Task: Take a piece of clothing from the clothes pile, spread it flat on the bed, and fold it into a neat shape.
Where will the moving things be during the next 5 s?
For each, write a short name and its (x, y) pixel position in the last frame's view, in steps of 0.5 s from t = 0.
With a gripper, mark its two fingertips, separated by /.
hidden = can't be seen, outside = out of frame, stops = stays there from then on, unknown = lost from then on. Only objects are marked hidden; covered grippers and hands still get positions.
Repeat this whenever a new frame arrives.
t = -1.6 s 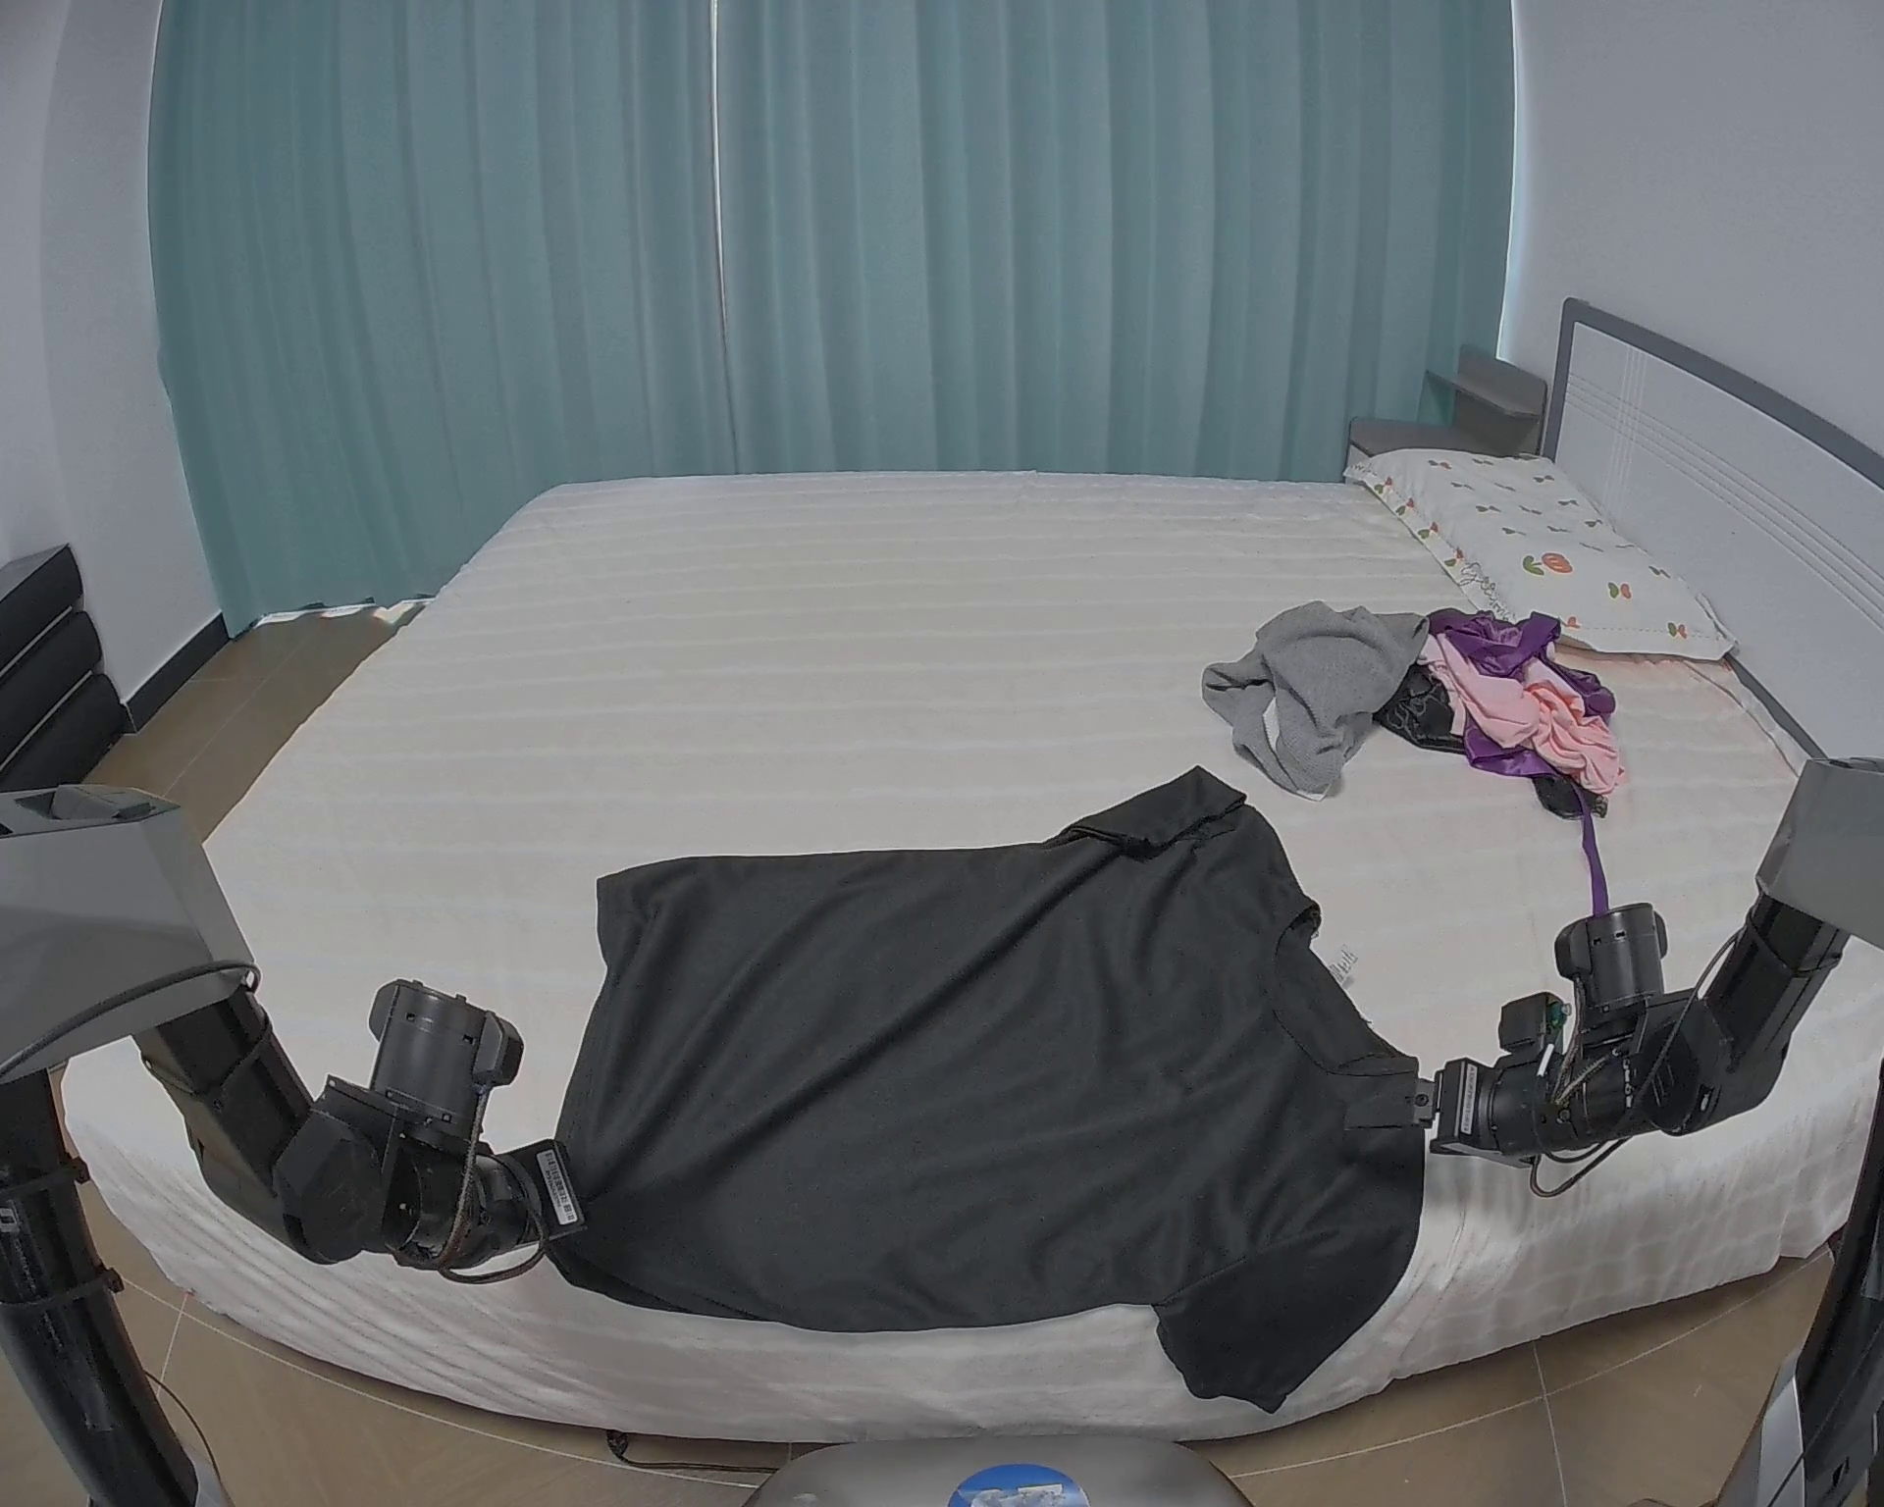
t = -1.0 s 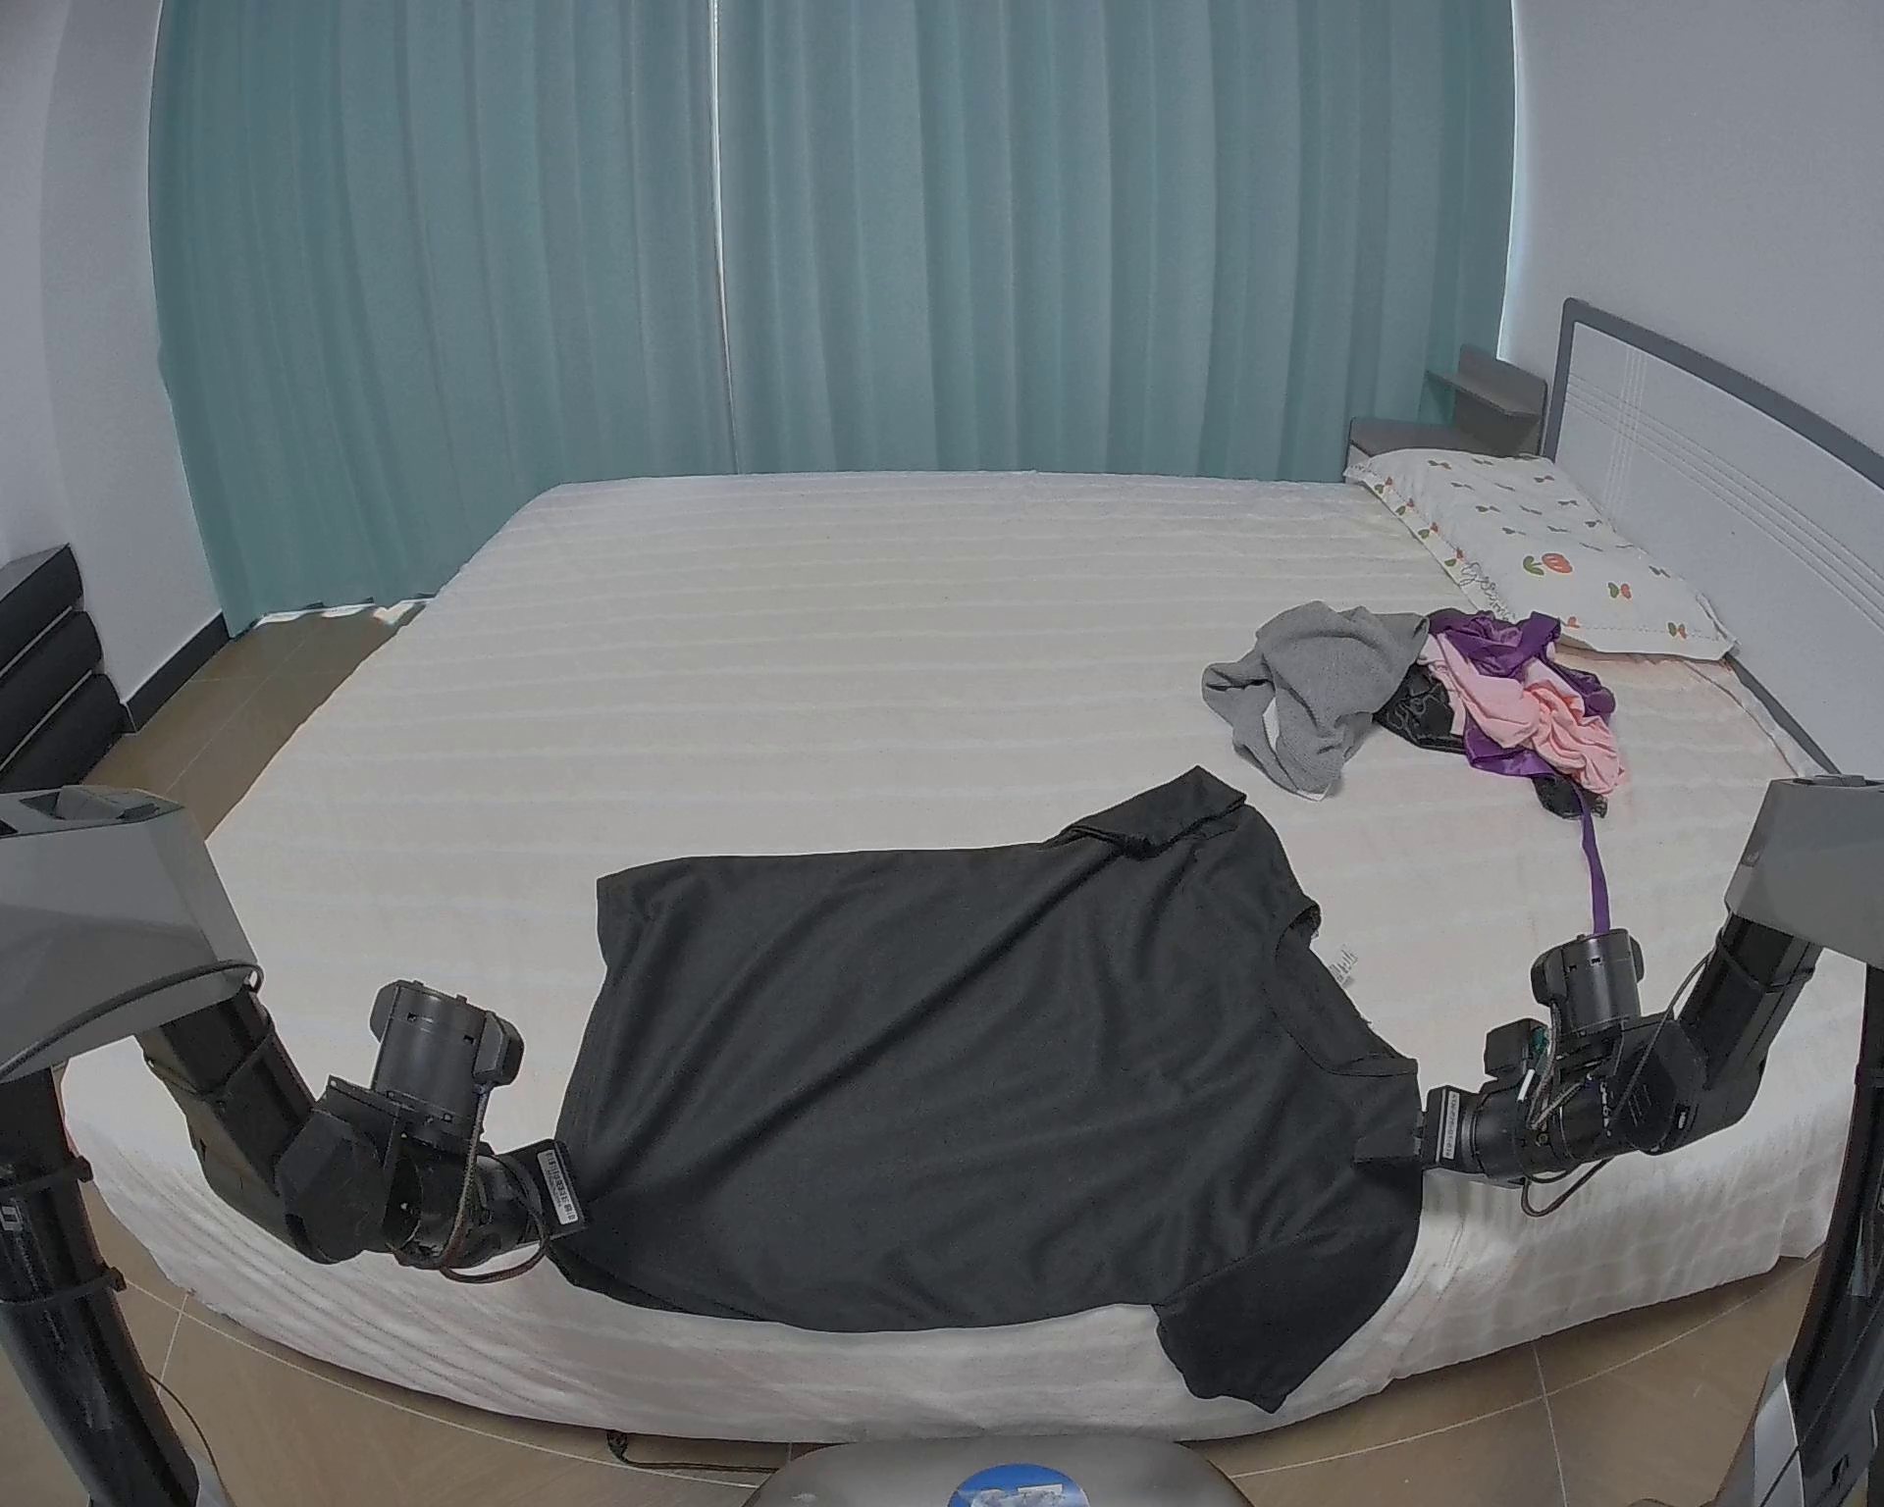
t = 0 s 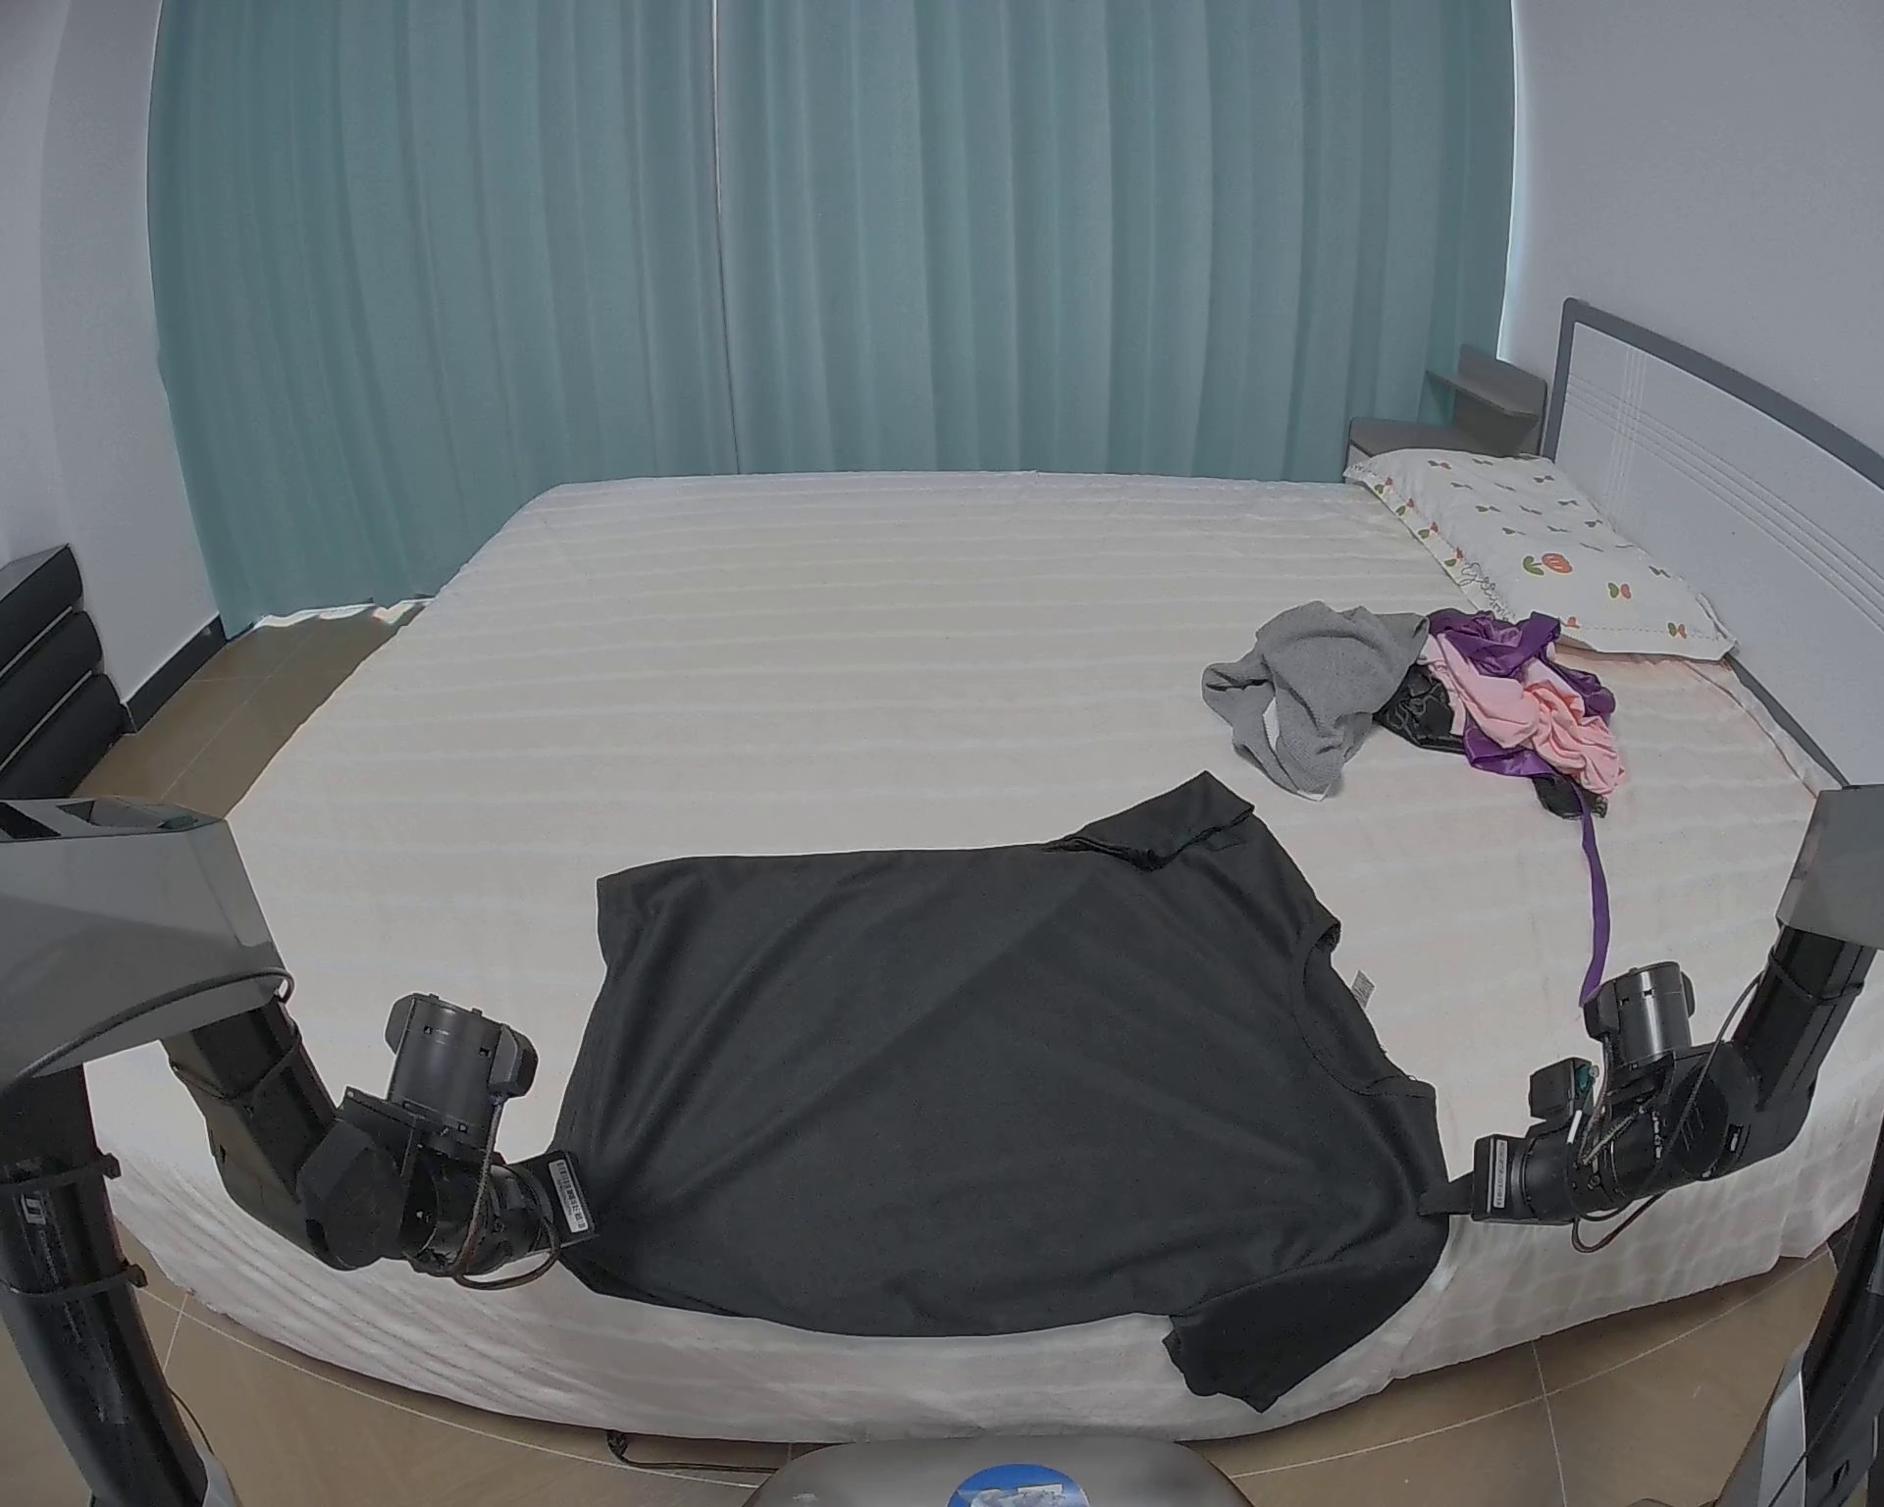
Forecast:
black T-shirt: (1024, 1089) (1023, 1091) (1021, 1101) (1018, 1139) (1018, 1148) (1018, 1148) (1015, 1147) (1007, 1143) stops
robot's left gripper: (550, 1223)/(567, 1218) (495, 1202)/(615, 1158) (479, 1126)/(587, 1061) (488, 1118)/(584, 1039) (526, 1063)/(602, 967) (564, 938)/(631, 845) (559, 928)/(620, 844) (591, 934)/(621, 896) (571, 857)/(575, 852) stops
robot's right gripper: (1426, 1205)/(1447, 1207) (1398, 1156)/(1483, 1182) (1404, 1130)/(1488, 1161) (1403, 1119)/(1486, 1155) (1399, 1105)/(1480, 1148) (1396, 1102)/(1476, 1146) (1372, 1106)/(1453, 1153) (1372, 1106)/(1454, 1152) (1371, 1094)/(1453, 1140) (1352, 941)/(1430, 1002) (1277, 847)/(1357, 903)

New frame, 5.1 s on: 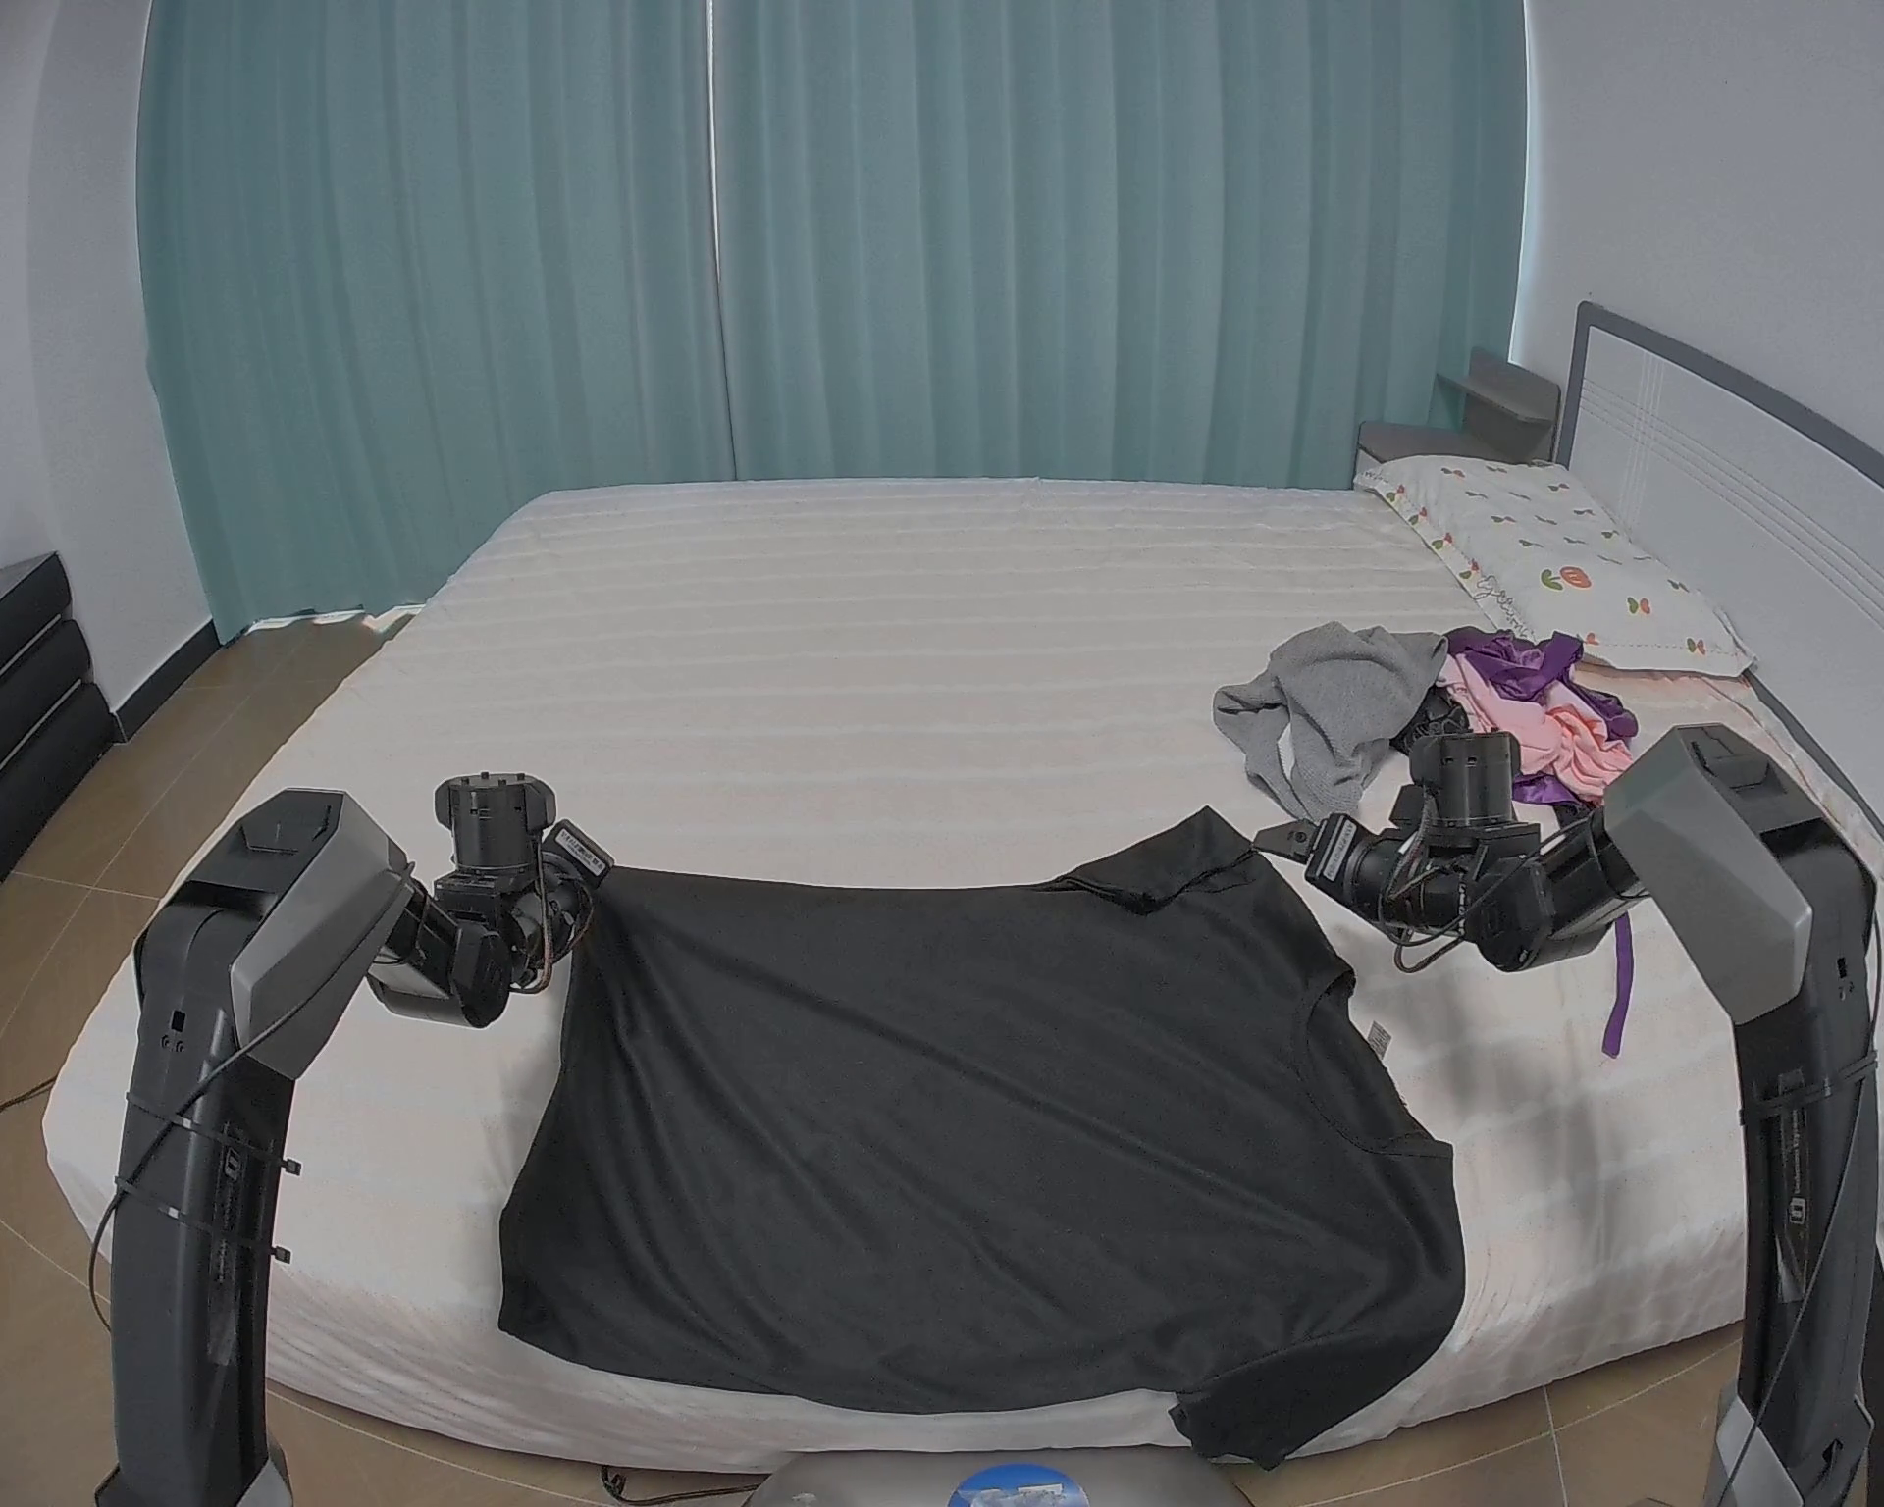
black T-shirt: (998, 1139) (998, 1139) (998, 1132) (999, 1112) (1001, 1098) (1001, 1113) (1001, 1115) (1001, 1113) (1001, 1110) (1003, 1041) (1003, 1025)
robot's left gripper: (575, 875)/(579, 870) (578, 882)/(582, 877) (578, 879)/(582, 874) (574, 809)/(578, 804) (588, 835)/(592, 830) (571, 897)/(627, 828) (524, 923)/(592, 838) (479, 1018)/(551, 921) (484, 1170)/(550, 1059) (496, 1203)/(561, 1097) (528, 1214)/(612, 1130)
robot's right gripper: (1262, 845)/(1342, 900) (1237, 862)/(1317, 911) (1299, 865)/(1304, 868) (1344, 753)/(1348, 757) (1331, 797)/(1336, 800) (1288, 812)/(1363, 859) (1324, 864)/(1405, 919) (1390, 958)/(1471, 1021) (1452, 1079)/(1515, 1155) (1449, 1114)/(1507, 1190) (1442, 1125)/(1501, 1200)

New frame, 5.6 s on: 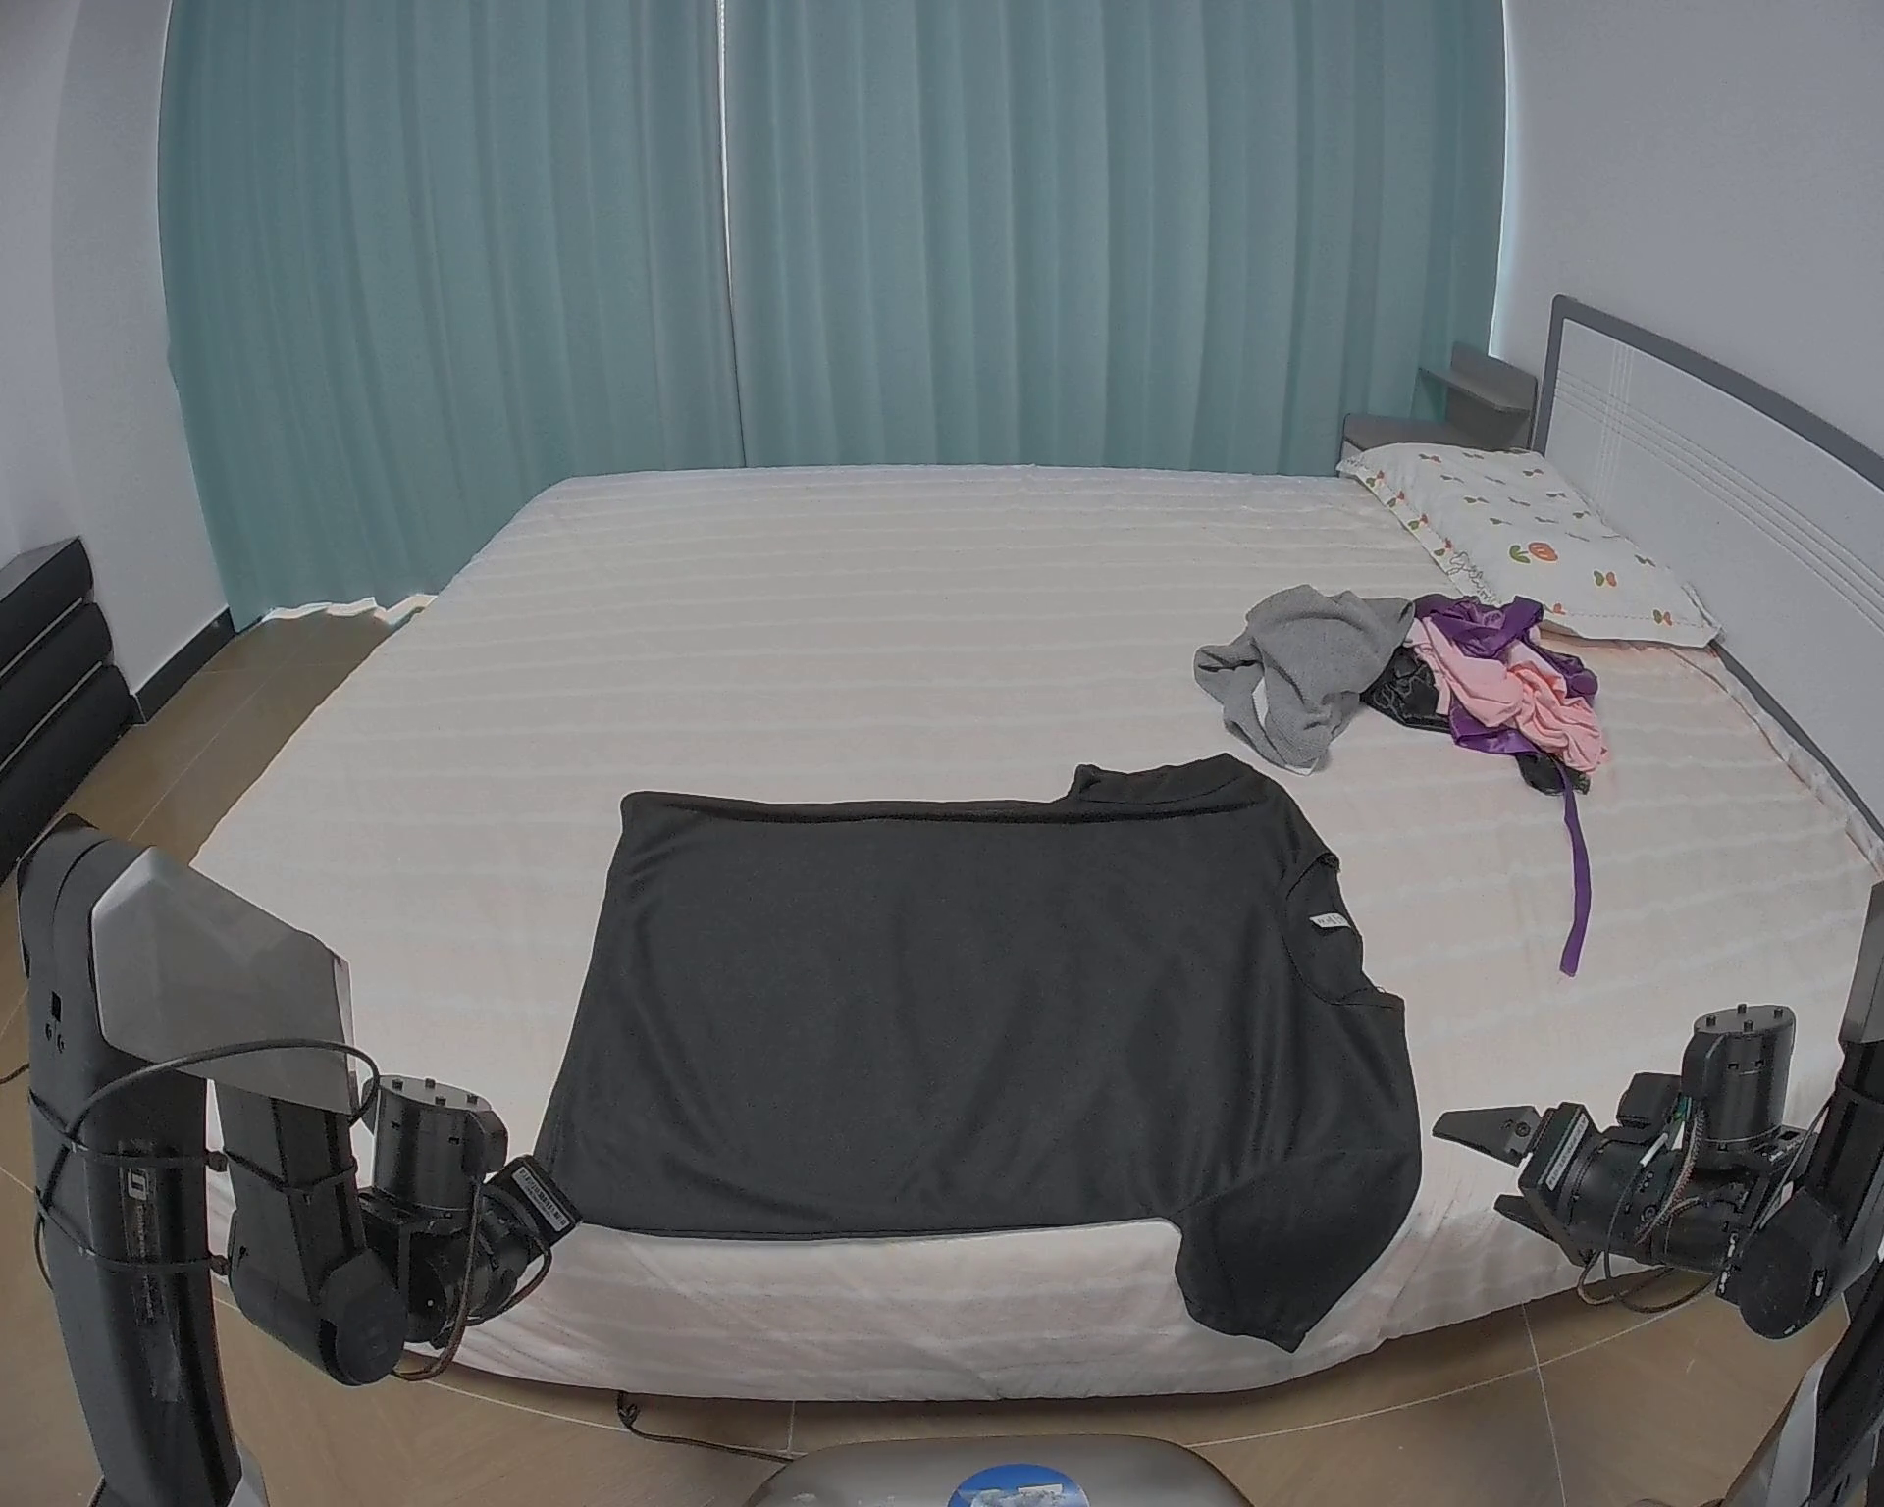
black T-shirt: (1001, 1021) (998, 1021) (1001, 1021) (1001, 1021) (979, 1021) (946, 1031) stops
robot's left gripper: (538, 1210)/(543, 1205) (522, 1224)/(527, 1220) (486, 1248)/(572, 1171) (506, 1212)/(570, 1115) (513, 1202)/(575, 1104) (492, 1184)/(548, 1083) (489, 1181)/(545, 1080) (491, 1188)/(548, 1089) stops
robot's right gripper: (1441, 1127)/(1501, 1202) (1443, 1126)/(1502, 1201) (1443, 1126)/(1502, 1201) (1414, 1116)/(1478, 1184) (1354, 1081)/(1433, 1134) (1342, 1104)/(1418, 1155) (1311, 1111)/(1387, 1161) (1359, 1152)/(1363, 1154) (1387, 1168)/(1391, 1170) (1329, 1107)/(1397, 1149) (1307, 1081)/(1375, 1133)

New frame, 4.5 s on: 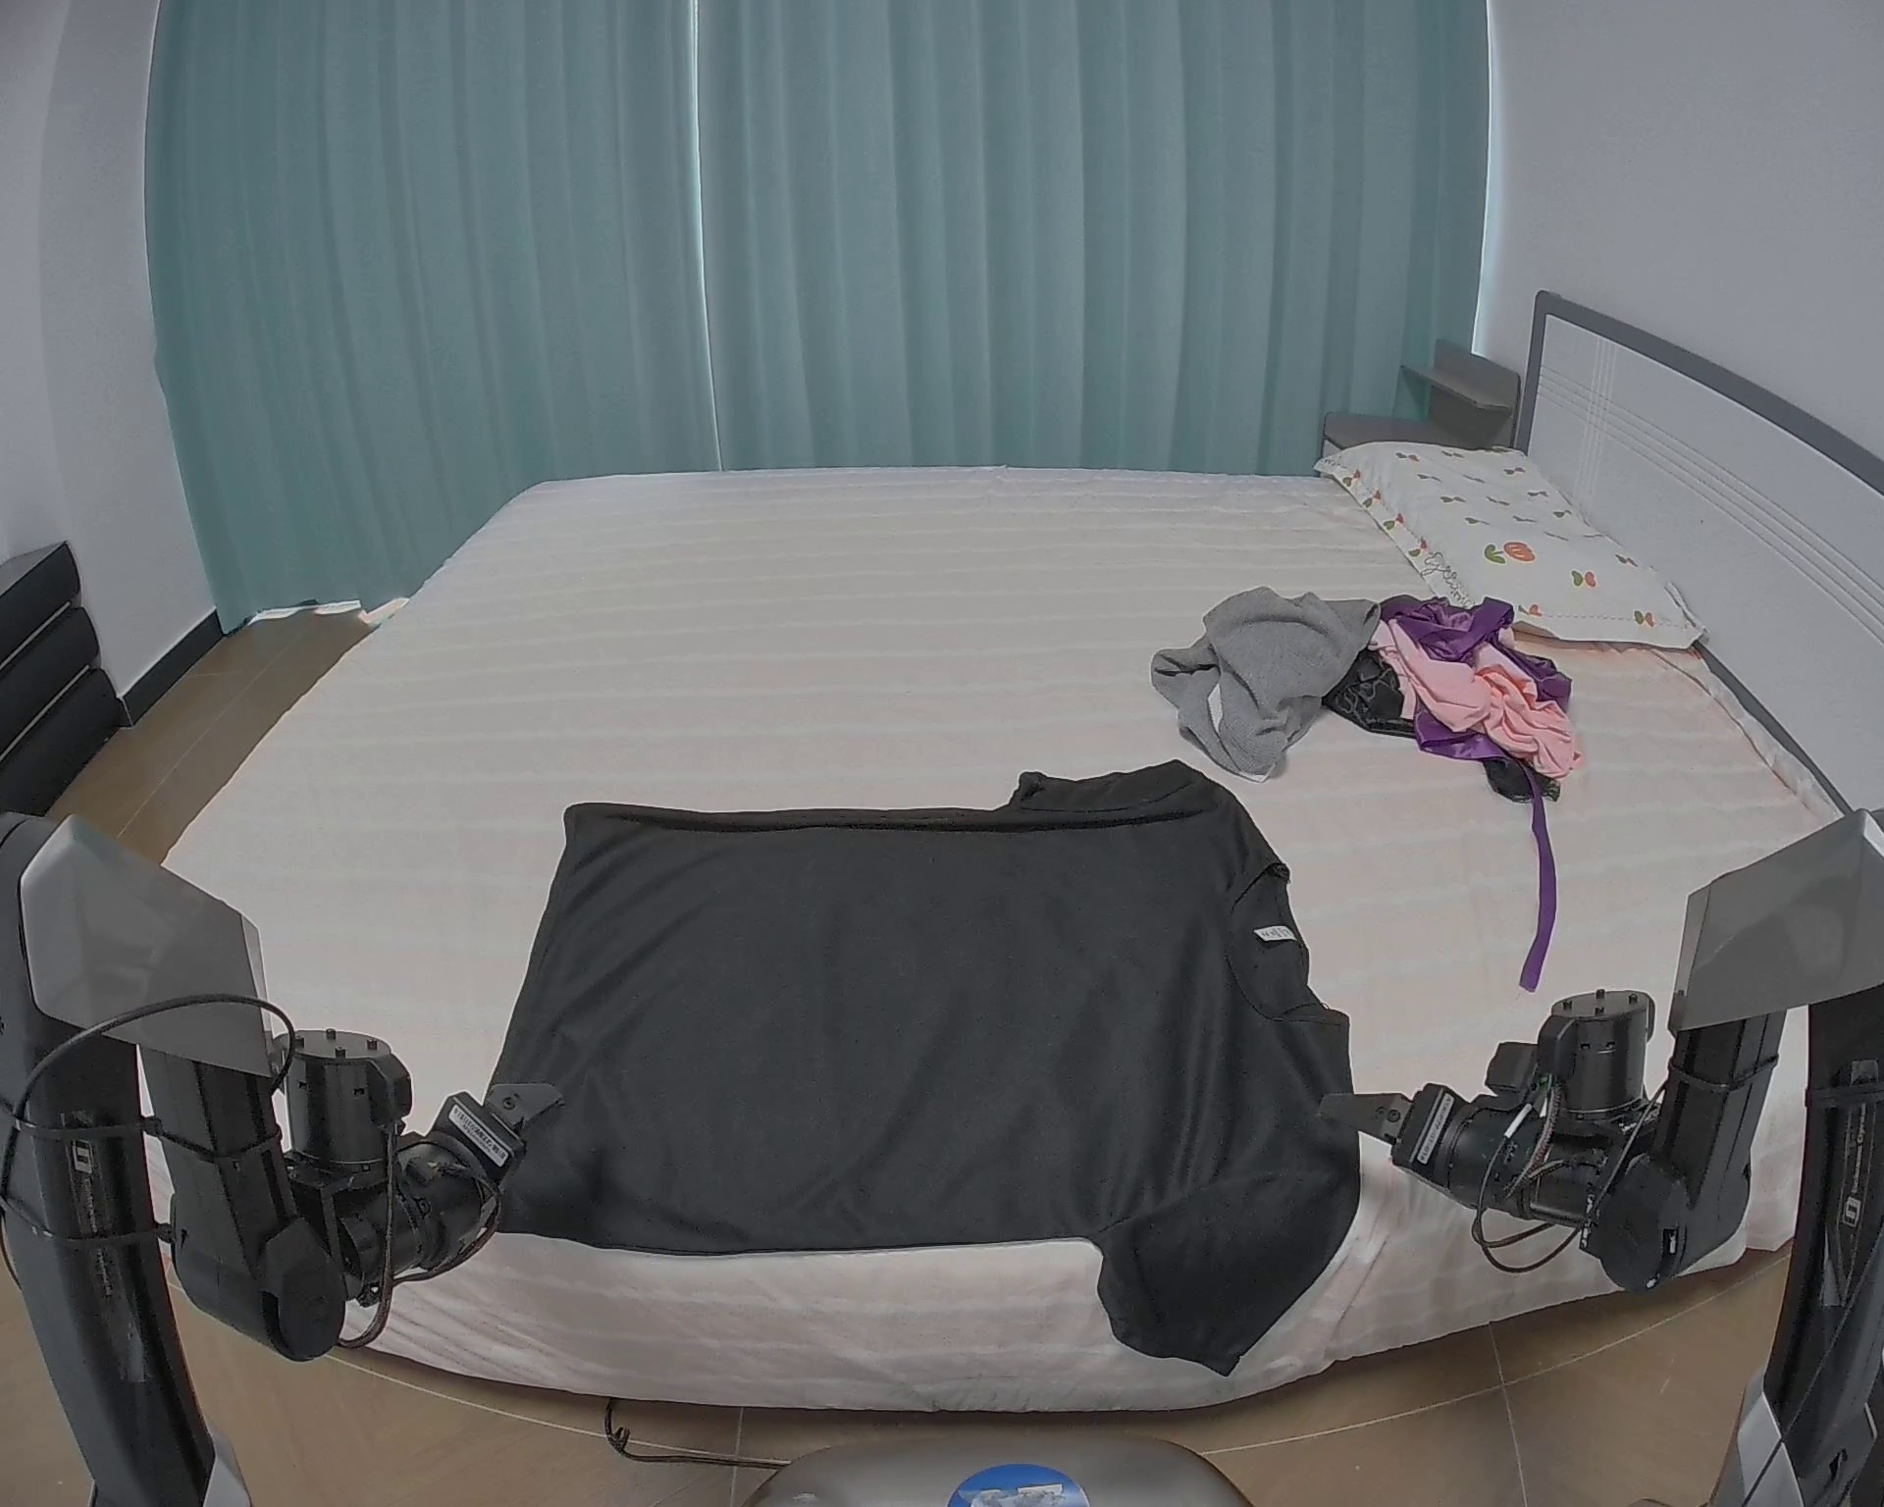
robot's right gripper: (1329, 1107)/(1397, 1149) (1307, 1081)/(1375, 1133) (1349, 1126)/(1353, 1129) (1374, 1143)/(1378, 1146) (1376, 1136)/(1381, 1138) (1368, 1044)/(1372, 1047) (1329, 975)/(1347, 987) (1316, 991)/(1389, 1040) (1308, 1155)/(1379, 1176) (1287, 1153)/(1357, 1172) (1279, 1149)/(1348, 1167)

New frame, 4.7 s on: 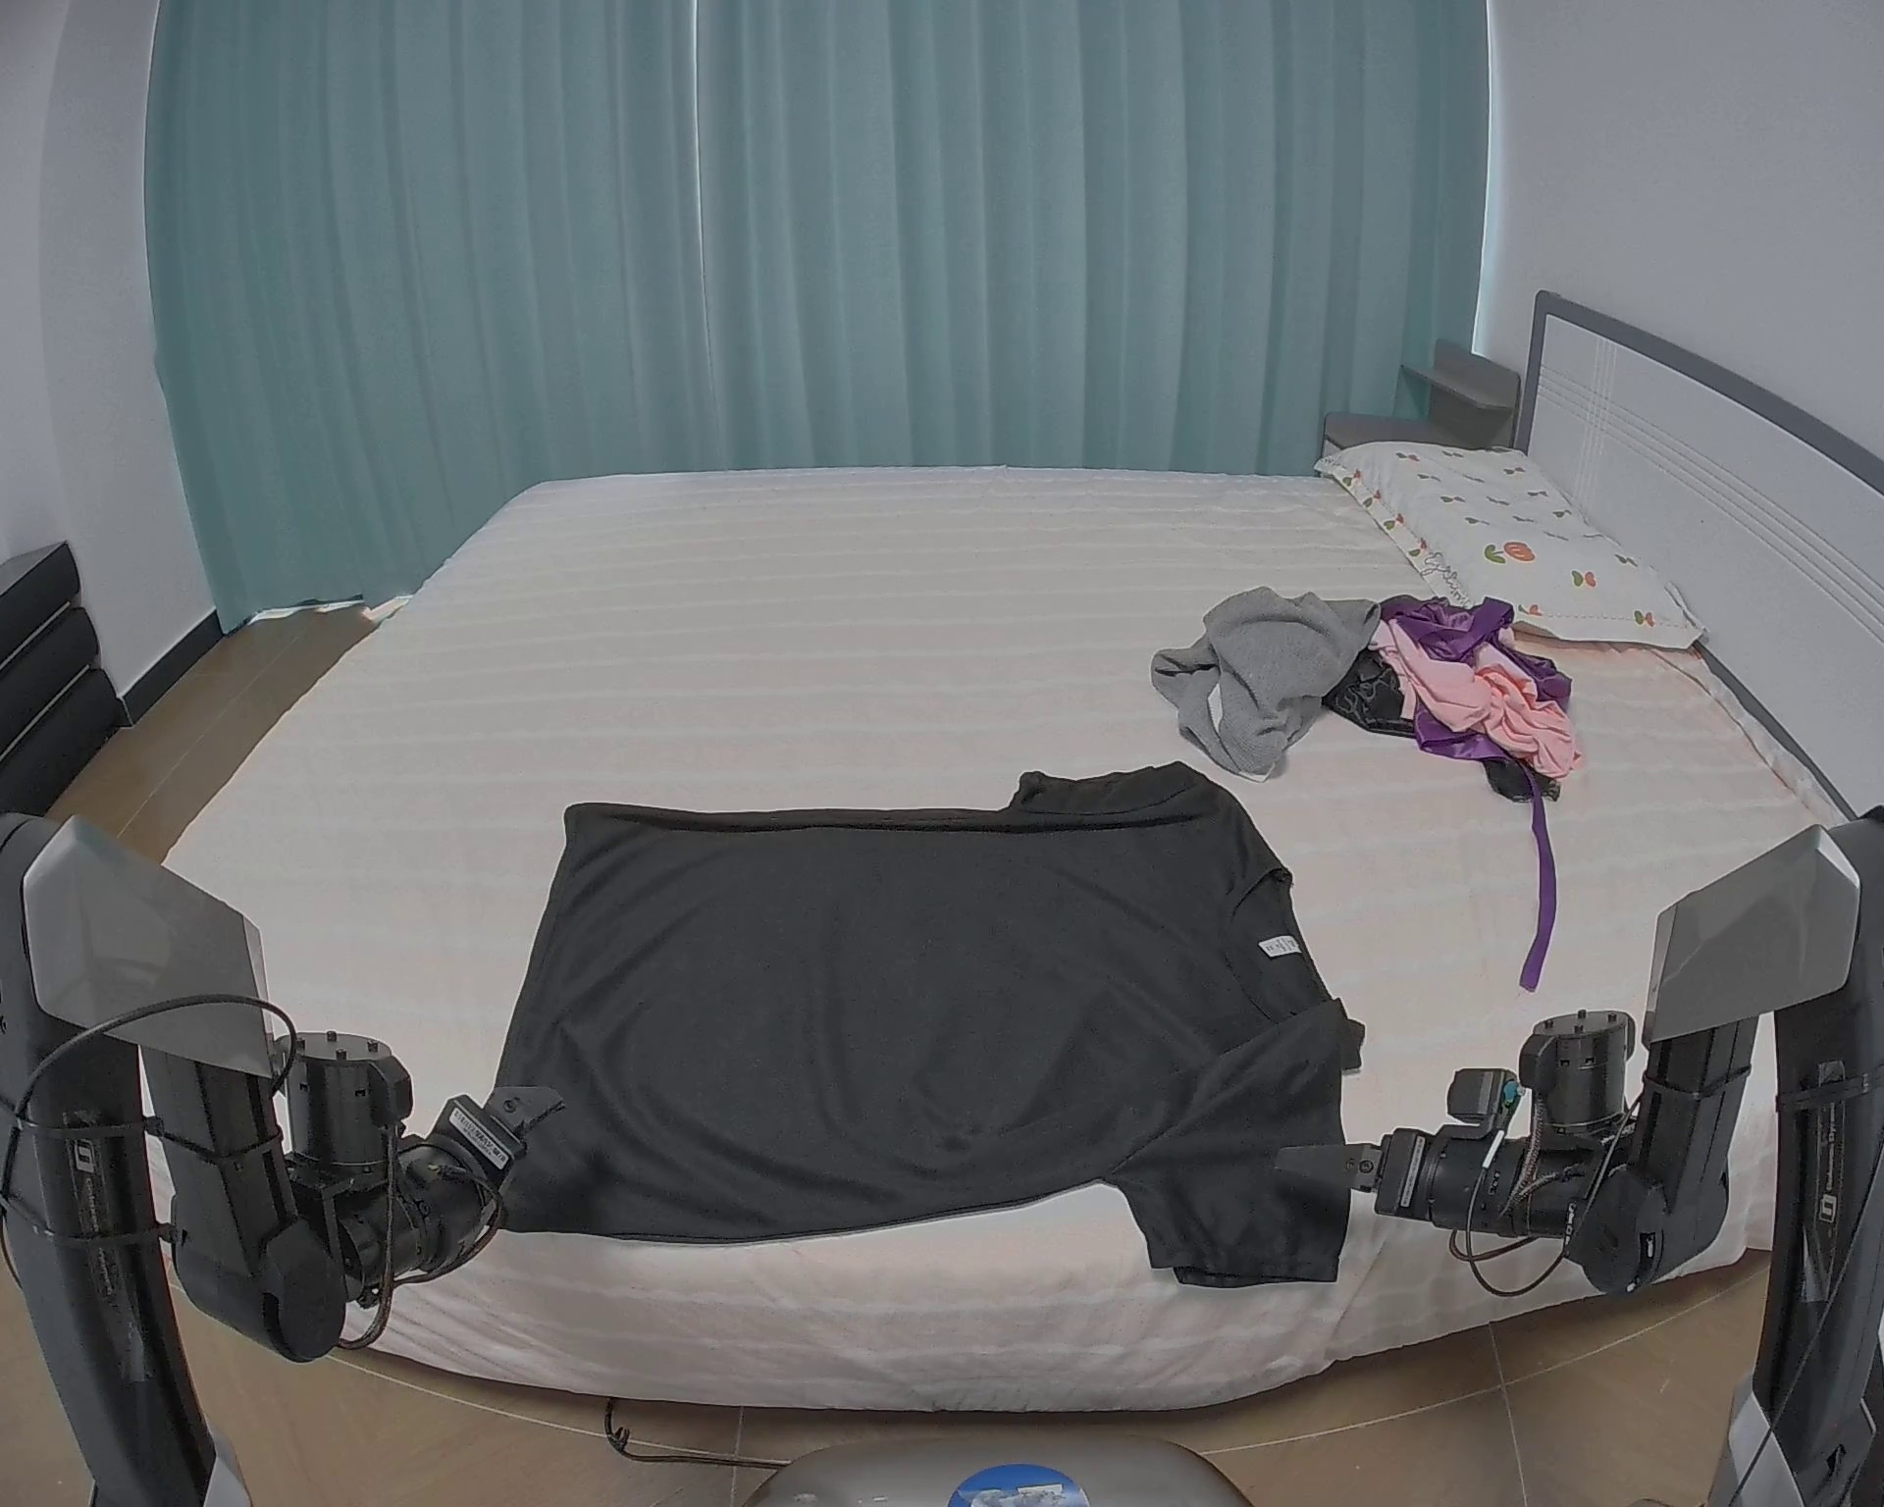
black T-shirt: (936, 1018) (938, 1021) (941, 1023) (943, 1024) (945, 1024) (945, 1024) (944, 1025) (943, 1027) (946, 1034) (949, 1052) (951, 1070)
robot's left gripper: (494, 1199)/(554, 1102) (494, 1198)/(554, 1102) (482, 1191)/(541, 1095) (470, 1185)/(530, 1100) (488, 1205)/(571, 1161) (474, 1225)/(569, 1190) (516, 1216)/(539, 1208) (496, 1210)/(502, 1208) (476, 1205)/(482, 1203) (463, 1230)/(469, 1228) (456, 1257)/(463, 1257)
robot's right gripper: (1282, 1157)/(1353, 1176) (1286, 1155)/(1342, 1169) (1335, 1169)/(1339, 1169) (1360, 1185)/(1364, 1186) (1355, 1190)/(1359, 1191) (1351, 1190)/(1355, 1191) (1351, 1189)/(1355, 1190) (1372, 1201)/(1376, 1201) (1397, 1230)/(1401, 1230) (1404, 1273)/(1408, 1272) (1418, 1306)/(1422, 1304)

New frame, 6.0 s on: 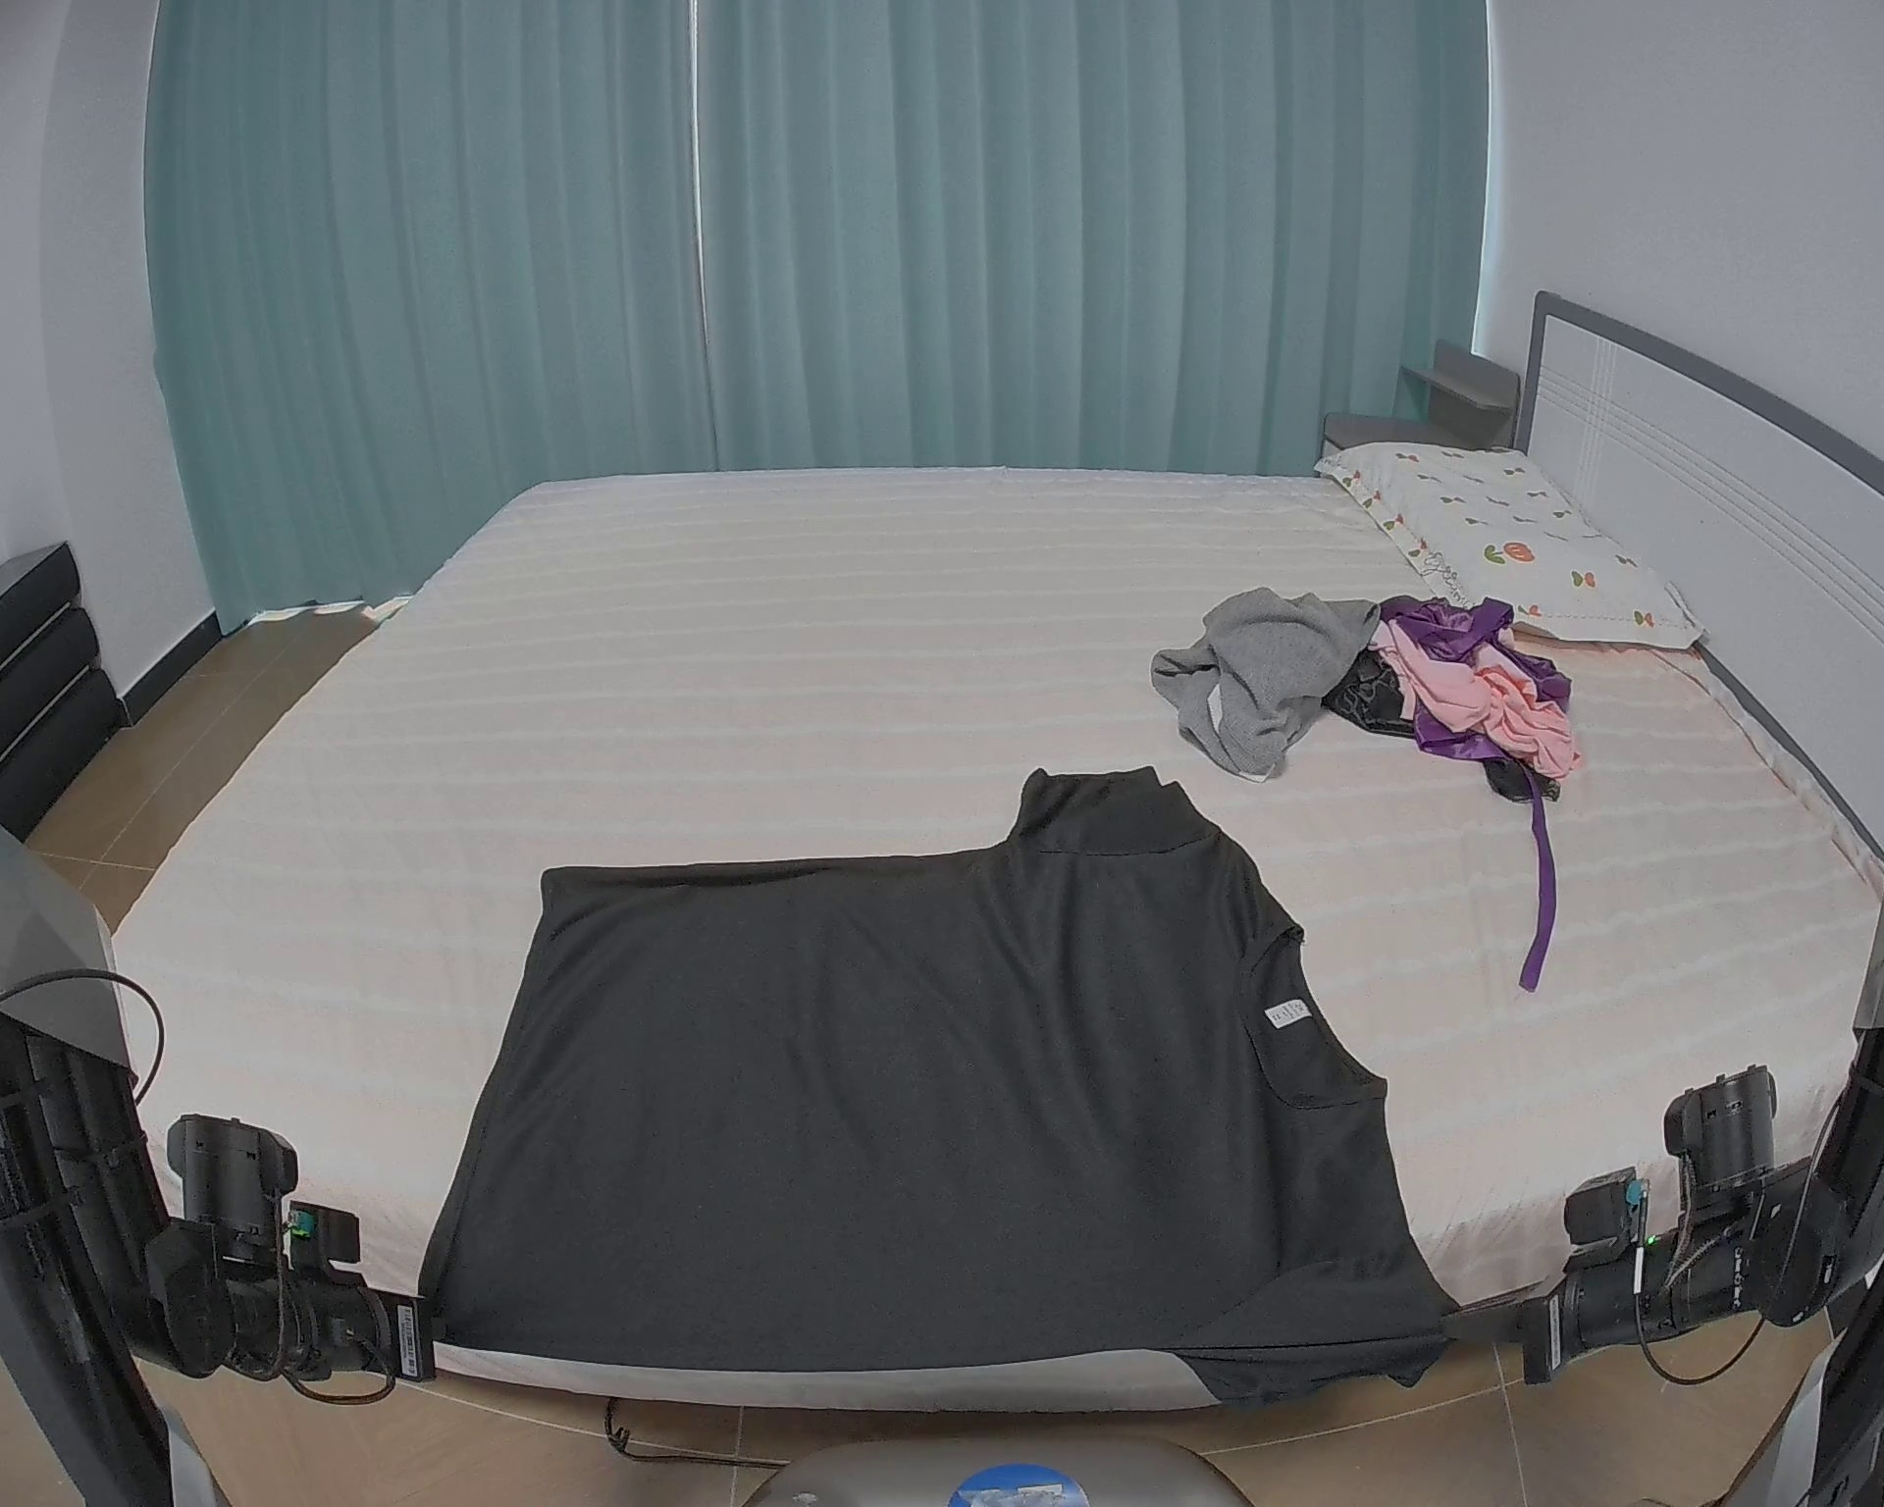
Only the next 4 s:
black T-shirt: (954, 1113) (950, 1104) (946, 1095) (942, 1086) (937, 1059) stops
robot's left gripper: (430, 1326)/(437, 1328) (420, 1345)/(428, 1347) (410, 1344)/(418, 1347) (409, 1233)/(416, 1233) (419, 1122)/(425, 1120) (427, 1120)/(434, 1117) (418, 1119)/(425, 1117) (407, 1146)/(414, 1144) (412, 1123)/(419, 1121)
robot's right gripper: (1448, 1323)/(1452, 1320) (1462, 1339)/(1466, 1336) (1470, 1343)/(1474, 1339) (1460, 1229)/(1465, 1227) (1422, 1131)/(1426, 1130) (1408, 1069)/(1413, 1069) (1417, 1045)/(1422, 1045) (1440, 1105)/(1445, 1105) (1436, 1096)/(1440, 1096)

